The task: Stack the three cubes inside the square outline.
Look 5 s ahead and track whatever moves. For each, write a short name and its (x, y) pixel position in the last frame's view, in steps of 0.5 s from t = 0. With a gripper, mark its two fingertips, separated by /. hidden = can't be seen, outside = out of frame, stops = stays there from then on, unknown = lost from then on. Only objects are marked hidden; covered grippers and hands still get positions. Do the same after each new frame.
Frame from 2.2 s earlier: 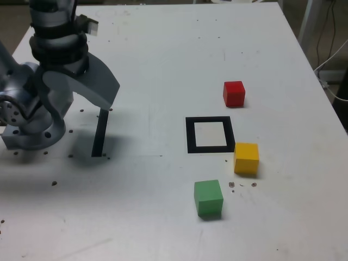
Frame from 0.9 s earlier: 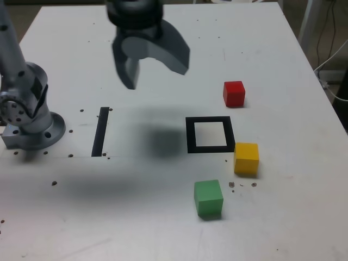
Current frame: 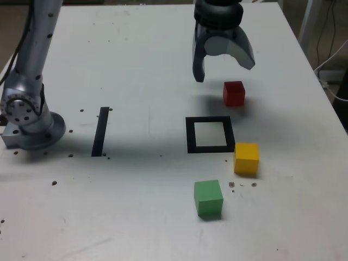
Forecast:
red cube: (234, 94) (234, 94) (234, 94) (232, 93) (229, 91) (226, 91) (220, 102) (214, 114) (209, 124) (211, 129) (213, 131)
gripper: (247, 79)/(203, 75) (252, 88)/(211, 85) (247, 99)/(216, 96) (238, 96)/(219, 95) (237, 101)/(221, 100) (225, 93)/(213, 92) (204, 105)/(190, 104) (217, 119)/(203, 118) (214, 129)/(201, 128) (234, 136)/(198, 133) (244, 130)/(197, 126)

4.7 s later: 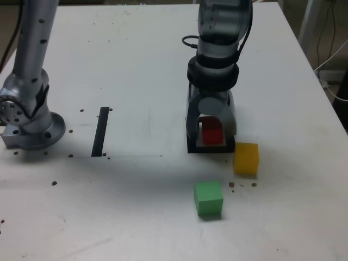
yellow cube: (246, 159) (246, 159) (246, 159) (246, 159) (246, 159) (246, 159) (246, 159) (247, 160) (244, 153) (237, 134) (217, 116)
gripper: (244, 135)/(198, 131) (240, 123)/(193, 120) (247, 111)/(193, 111) (265, 134)/(210, 132) (261, 156)/(213, 152) (266, 168)/(223, 164) (276, 173)/(234, 170) (260, 172)/(233, 170) (258, 169)/(237, 168) (252, 148)/(230, 148) (224, 122)/(203, 120)

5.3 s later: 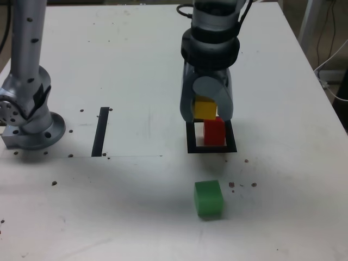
yellow cube: (206, 105) (215, 116) (215, 116) (216, 116) hidden hidden hidden hidden hidden hidden hidden
green cube: (208, 198) (208, 198) (208, 198) (208, 198) (208, 198) (208, 198) (208, 198) (208, 198) (207, 183) (206, 167) (209, 130)
gripper: (218, 117)/(197, 115) (226, 129)/(206, 127) (244, 129)/(206, 125) (247, 121)/(197, 117) (237, 122)/(181, 121) (236, 164)/(179, 167) (234, 190)/(186, 193) (215, 198)/(189, 200) (214, 201)/(198, 202) (209, 191)/(194, 192) (220, 131)/(204, 130)

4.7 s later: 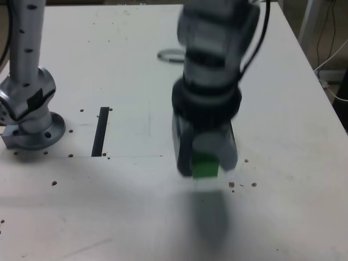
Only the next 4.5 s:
green cube: (205, 160) (212, 110) (215, 96) (216, 94) (216, 97) (216, 99) stops
gripper: (210, 167)/(194, 167) (222, 113)/(206, 112) (222, 95)/(207, 94) (223, 102)/(208, 101) (225, 105)/(207, 103) (248, 108)/(205, 104) (252, 101)/(200, 96) (253, 89)/(198, 86) (215, 73)/(158, 68) (143, 86)/(90, 78)

